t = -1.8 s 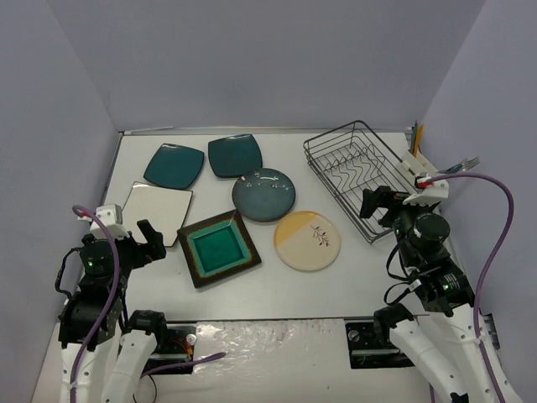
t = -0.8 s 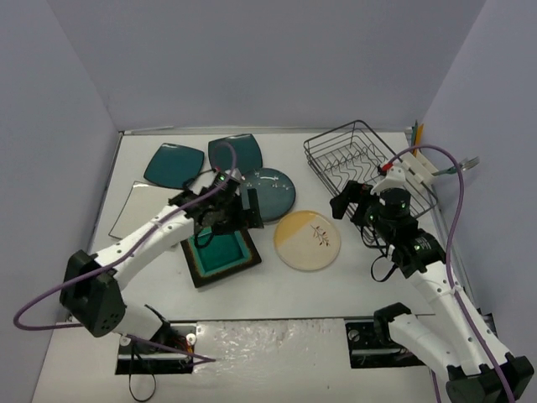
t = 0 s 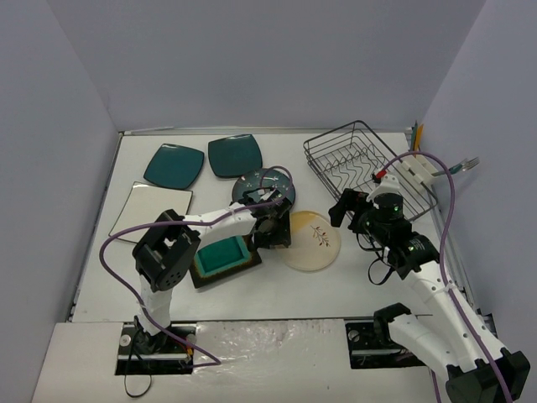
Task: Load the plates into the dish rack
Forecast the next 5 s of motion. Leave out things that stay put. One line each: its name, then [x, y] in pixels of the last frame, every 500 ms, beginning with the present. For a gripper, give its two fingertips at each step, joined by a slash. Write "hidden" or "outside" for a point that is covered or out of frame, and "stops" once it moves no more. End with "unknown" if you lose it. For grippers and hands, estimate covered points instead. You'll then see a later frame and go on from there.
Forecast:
cream and yellow round plate: [307, 241] [308, 241] [303, 242] [300, 241] [298, 239] [295, 238] [289, 234] [284, 230] [284, 231] [285, 232] [286, 236]
robot's left gripper: [274, 247]/[288, 246] [279, 247]/[279, 247] [272, 245]/[272, 245] [270, 237]/[270, 237] [269, 237]/[269, 237] [264, 238]/[264, 238] [259, 232]/[259, 232] [255, 232]/[255, 232] [256, 236]/[256, 236] [258, 242]/[258, 242] [263, 249]/[263, 249]
robot's right gripper: [331, 211]/[359, 215] [326, 220]/[352, 226] [318, 234]/[339, 244] [314, 247]/[333, 262] [311, 240]/[327, 255] [318, 234]/[339, 247] [310, 246]/[331, 258] [289, 252]/[308, 265] [283, 247]/[297, 262] [287, 244]/[297, 260] [294, 252]/[300, 260]

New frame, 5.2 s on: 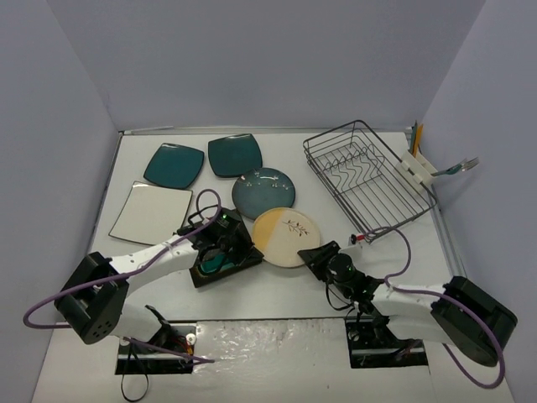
cream and yellow round plate: [286, 238] [293, 243] [298, 238] [293, 208] [343, 145] [371, 141] [383, 135] [380, 138] [378, 147] stops
robot's left gripper: [263, 256]/[263, 256] [266, 269]/[270, 265] [245, 239]/[269, 228] [190, 217]/[220, 209] [164, 226]/[195, 221] [153, 232]/[185, 229] [148, 229]/[180, 224] [147, 228]/[179, 223] [147, 229]/[179, 224] [151, 229]/[183, 224] [166, 256]/[194, 246]
robot's right gripper: [300, 253]/[303, 257] [312, 254]/[314, 255] [315, 240]/[317, 241] [311, 186]/[314, 185] [359, 120]/[361, 119] [386, 117]/[388, 116] [386, 116]/[388, 115] [383, 120]/[385, 118] [381, 130]/[384, 129] [380, 125]/[401, 119] [308, 146]/[334, 140]

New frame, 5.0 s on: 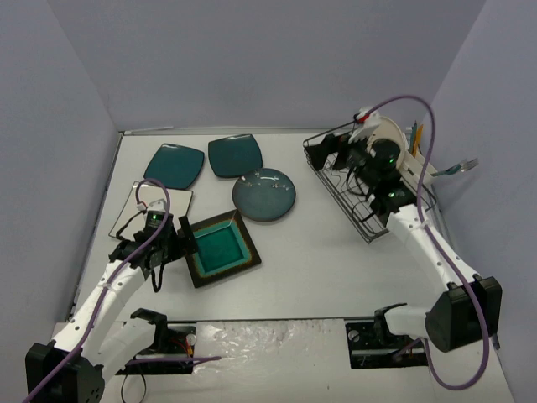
green square plate with brown rim: [219, 249] [219, 249] [222, 248] [225, 250] [225, 246] [224, 243] [228, 241] [232, 241] [236, 246] [239, 248] [253, 249]
robot's left gripper: [166, 256]/[194, 246] [180, 270]/[203, 258] [197, 260]/[200, 258] [201, 261]/[202, 260] [205, 255]/[205, 255] [205, 254]/[205, 253] [211, 252]/[211, 251] [216, 253]/[216, 253] [221, 259]/[221, 259] [225, 263]/[225, 263] [224, 275]/[232, 262]
robot's right gripper: [308, 146]/[334, 140] [259, 229]/[278, 222] [255, 241]/[272, 235] [258, 247]/[275, 247] [250, 250]/[266, 252] [257, 250]/[277, 254] [252, 247]/[270, 254] [239, 247]/[253, 260] [245, 249]/[253, 259] [257, 253]/[259, 256] [271, 251]/[272, 252]

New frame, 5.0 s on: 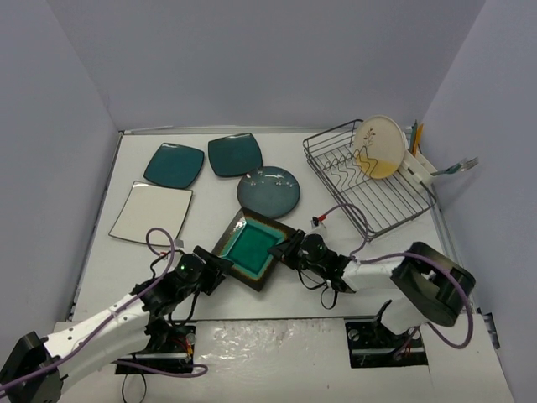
green square plate with brown rim: [253, 249] [273, 224] [326, 154] [369, 147] [375, 143] [373, 151] [369, 152] [368, 149] [371, 147] stops
robot's left gripper: [225, 274]/[231, 263] [213, 256]/[231, 238] [185, 224]/[215, 217] [166, 217]/[197, 217] [167, 217]/[197, 217] [167, 217]/[198, 217] [167, 217]/[198, 217] [167, 217]/[198, 218] [167, 217]/[198, 218] [181, 221]/[210, 218] [222, 215]/[244, 206]
robot's right gripper: [269, 251]/[270, 252] [286, 230]/[288, 230] [339, 151]/[341, 151] [381, 129]/[383, 128] [385, 120]/[386, 119] [381, 131]/[382, 130] [371, 136]/[372, 135] [371, 130]/[372, 129] [374, 126]/[386, 121] [372, 128]/[400, 120] [324, 154]/[352, 151]

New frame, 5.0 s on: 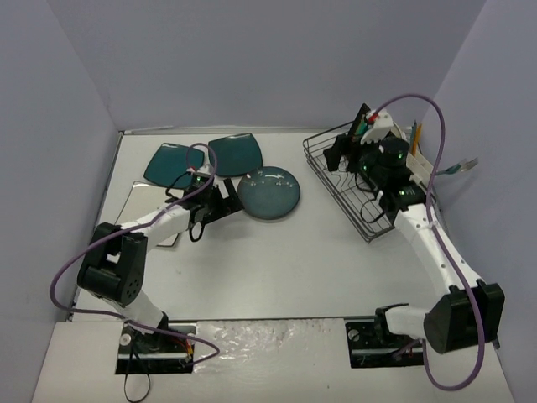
blue-grey round plate: [268, 193] [270, 193] [271, 196] [258, 212] [253, 215] [253, 218] [256, 210] [305, 181] [366, 144] [364, 154] [362, 154]
robot's left gripper: [220, 216]/[243, 207] [243, 201]/[255, 193] [251, 197]/[251, 197] [236, 214]/[236, 213] [224, 220]/[224, 220] [226, 220]/[226, 219] [226, 218]/[226, 217] [199, 207]/[222, 197] [162, 223]/[193, 218] [156, 225]/[187, 221] [156, 225]/[187, 221]
robot's right gripper: [326, 151]/[355, 147] [319, 178]/[343, 176] [319, 188]/[341, 187] [281, 214]/[299, 218] [271, 222]/[289, 231] [262, 218]/[273, 224] [272, 213]/[273, 213] [320, 178]/[321, 178] [377, 134]/[378, 133] [373, 139]/[374, 139] [371, 144]/[372, 143]

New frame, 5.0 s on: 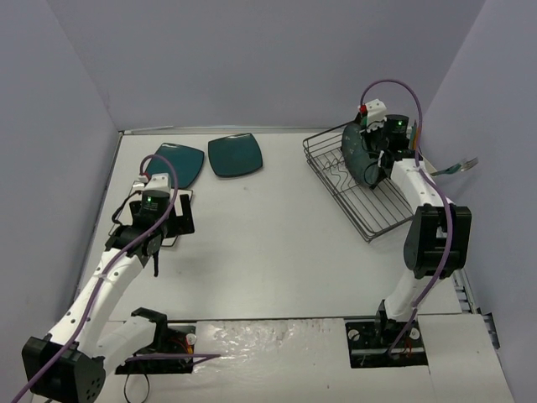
white square plate: [151, 214] [151, 214] [151, 214] [151, 214] [151, 214] [151, 212] [154, 213] [214, 219] [232, 214] [237, 213] [237, 216]
robot's left gripper: [156, 225]/[187, 221] [158, 226]/[189, 222] [152, 248]/[177, 231] [161, 261]/[172, 237] [166, 250]/[169, 230] [169, 241]/[170, 236] [172, 243]/[172, 241] [214, 252]/[215, 250] [227, 243]/[227, 242] [231, 240]/[231, 240] [232, 241]/[232, 241]
robot's right gripper: [371, 143]/[373, 142] [365, 135]/[387, 129] [324, 138]/[350, 134] [279, 191]/[295, 189] [279, 196]/[294, 194] [279, 196]/[294, 194] [278, 198]/[293, 196] [269, 208]/[285, 207] [267, 239]/[283, 242] [257, 237]/[269, 247] [250, 225]/[259, 240]

